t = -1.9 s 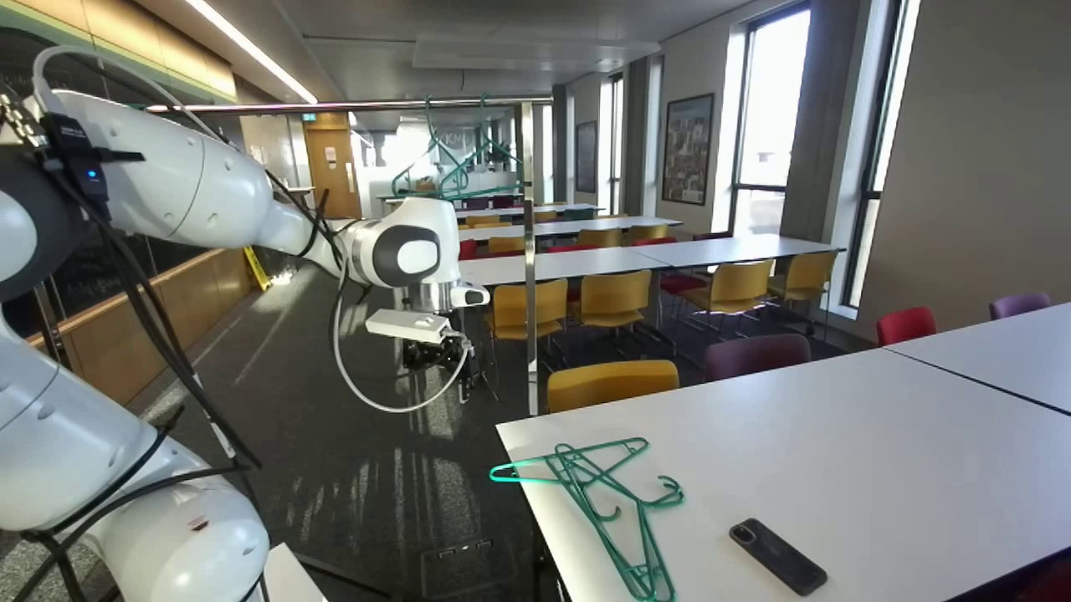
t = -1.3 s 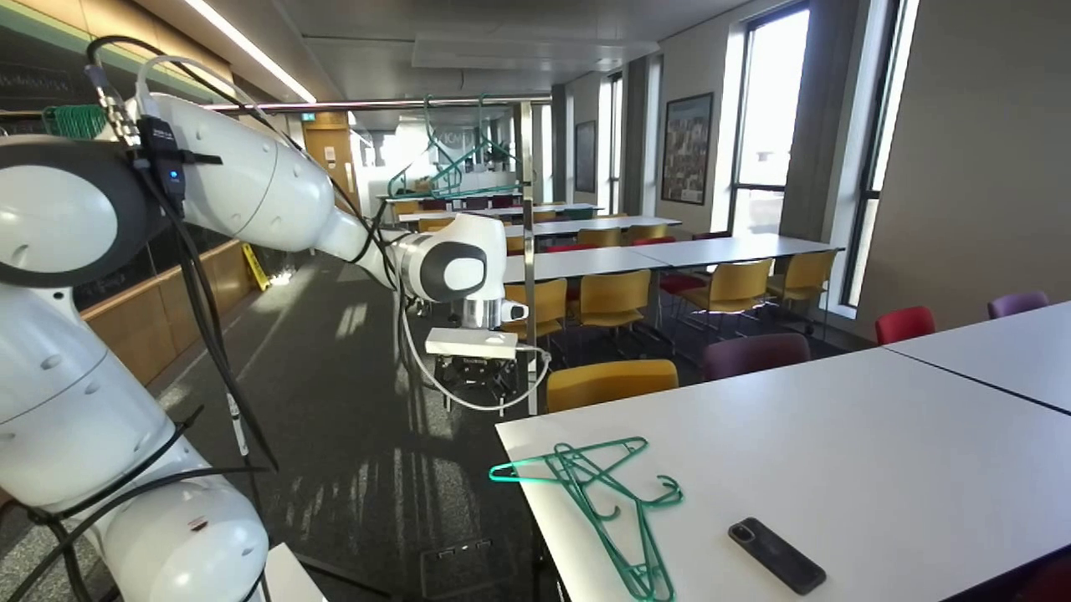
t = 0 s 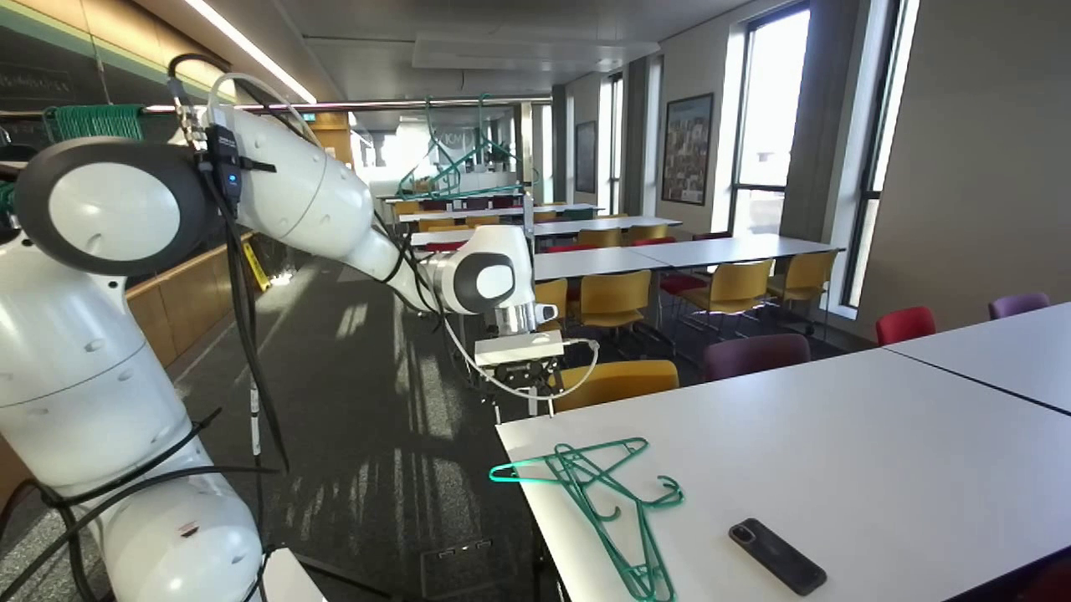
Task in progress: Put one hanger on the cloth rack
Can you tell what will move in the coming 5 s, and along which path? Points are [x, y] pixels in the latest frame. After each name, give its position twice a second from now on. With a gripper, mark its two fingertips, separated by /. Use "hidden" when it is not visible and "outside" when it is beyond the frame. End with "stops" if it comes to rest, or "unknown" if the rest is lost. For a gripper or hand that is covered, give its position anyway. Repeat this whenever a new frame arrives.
gripper: [552, 415]/[504, 423] [567, 428]/[521, 436] [569, 426]/[523, 434] [566, 435]/[521, 443] [582, 464]/[540, 474] [592, 475]/[551, 482] [606, 477]/[565, 484] [600, 481]/[561, 487] [603, 479]/[563, 486] [600, 489]/[561, 496] [598, 496]/[560, 502]

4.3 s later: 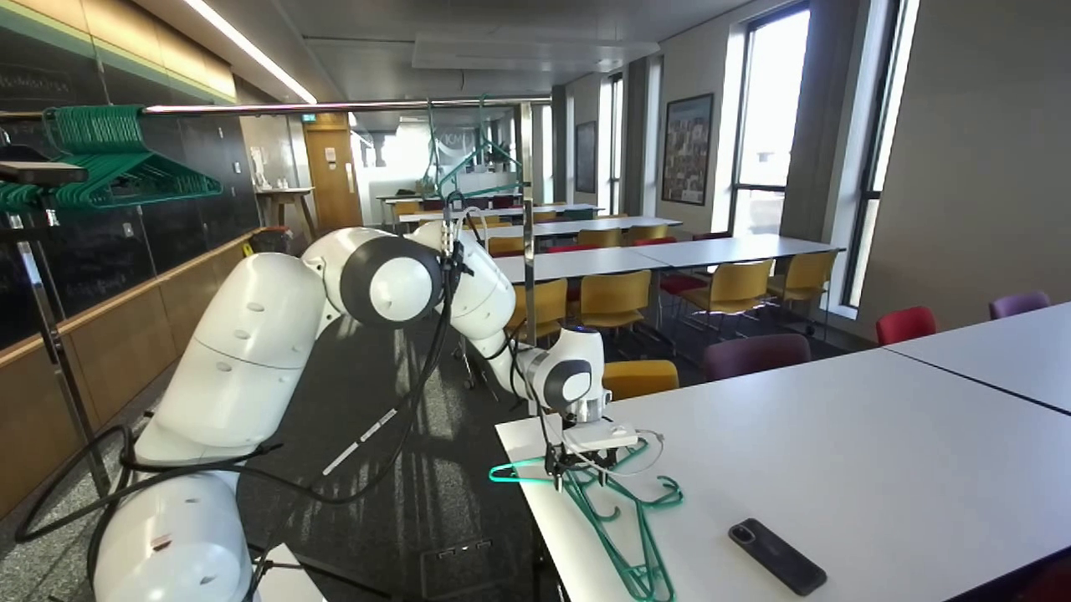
green plastic hanger: [618, 510] [618, 510] [618, 510] [615, 514] [619, 511] [624, 501] [622, 494] [622, 498] [631, 506] [631, 486] [621, 454]
gripper: [602, 483]/[563, 491] [598, 494]/[560, 500] [594, 501]/[566, 505] [583, 505]/[577, 507] [583, 505]/[579, 506] [598, 494]/[594, 495] [592, 490]/[588, 492] [588, 498]/[584, 499] [604, 495]/[599, 496] [613, 482]/[610, 483] [597, 453]/[594, 455]

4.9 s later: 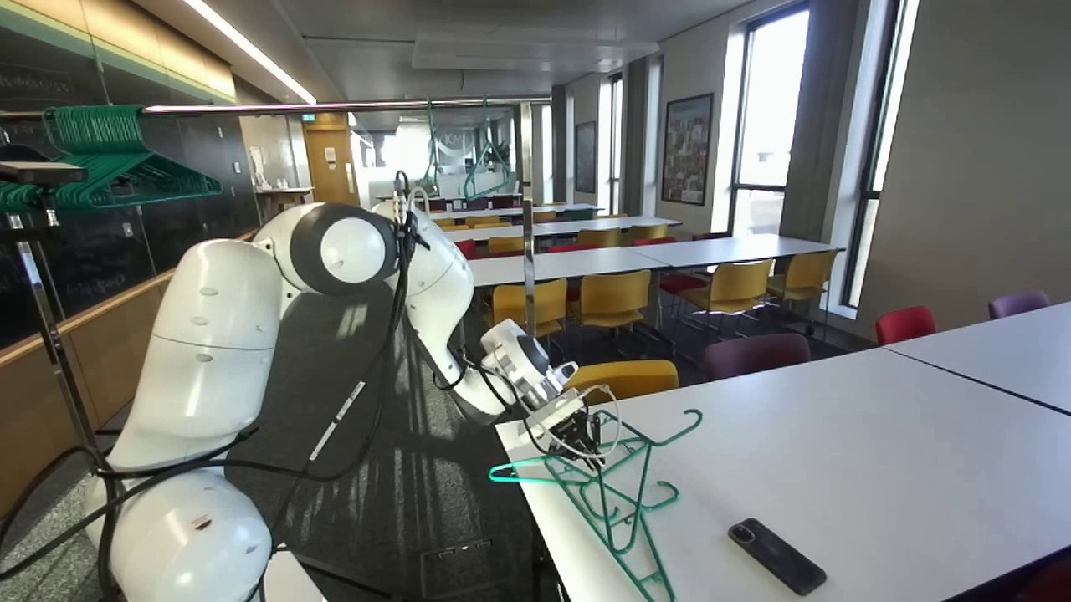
green plastic hanger: [629, 468] [598, 413] [566, 358] [536, 303] [523, 261] [509, 218] [486, 175] [449, 139] [449, 138] [454, 147] [457, 142]
gripper: [603, 465]/[600, 467] [574, 413]/[571, 416] [542, 368]/[539, 371] [518, 330]/[515, 334] [513, 329]/[511, 332] [513, 311]/[511, 315] [477, 213]/[477, 217] [448, 143]/[450, 147] [443, 153]/[444, 158] [448, 178]/[449, 182] [456, 167]/[457, 171]

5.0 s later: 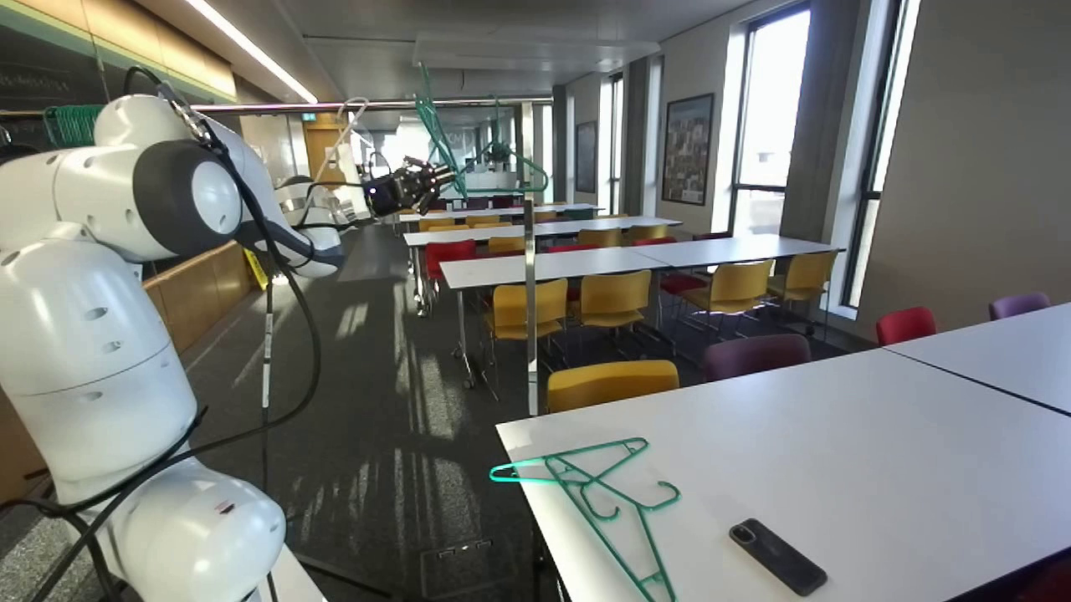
green plastic hanger: [457, 142] [468, 145] [478, 148] [484, 150] [482, 147] [481, 145] [479, 143] [474, 144] [474, 153] stops
gripper: [456, 167]/[457, 171] [472, 152]/[474, 155] [482, 161]/[483, 164] [490, 170]/[490, 174] [485, 161]/[485, 164] [482, 165]/[482, 168] [481, 159]/[481, 162] [477, 163]/[478, 166] [485, 167]/[485, 175] [484, 165]/[485, 190] [479, 175]/[477, 206]

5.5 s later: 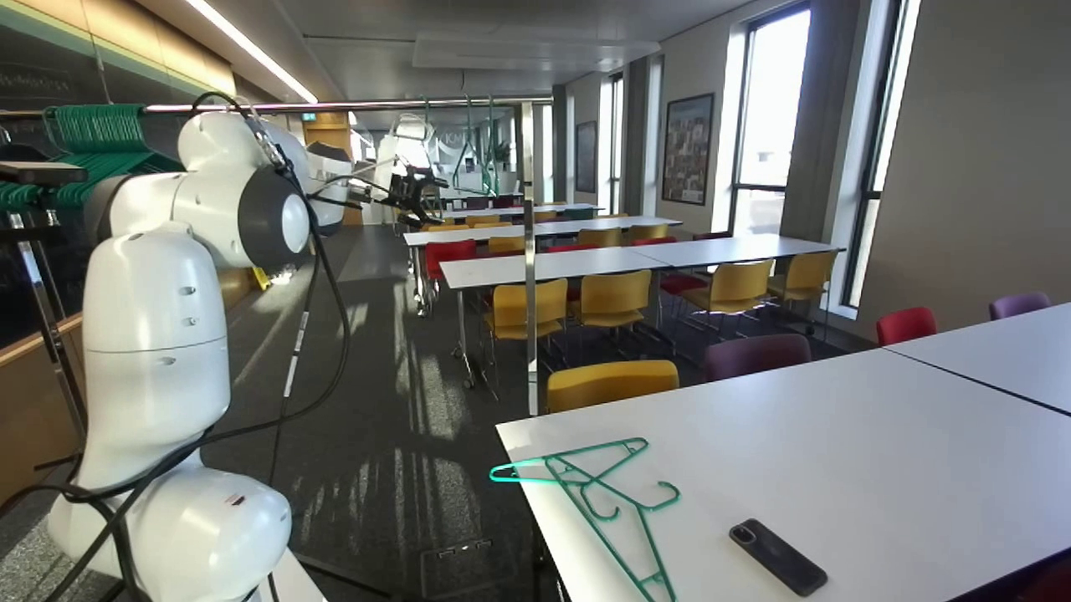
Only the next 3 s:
green plastic hanger: [428, 159] [415, 160] [409, 161] [405, 161] [403, 162] stops
gripper: [449, 186]/[445, 219] [437, 174]/[435, 212] [435, 181]/[434, 218] [454, 214]/[444, 245] [502, 292]/[477, 308] [483, 363]/[452, 368] [443, 380]/[405, 382]

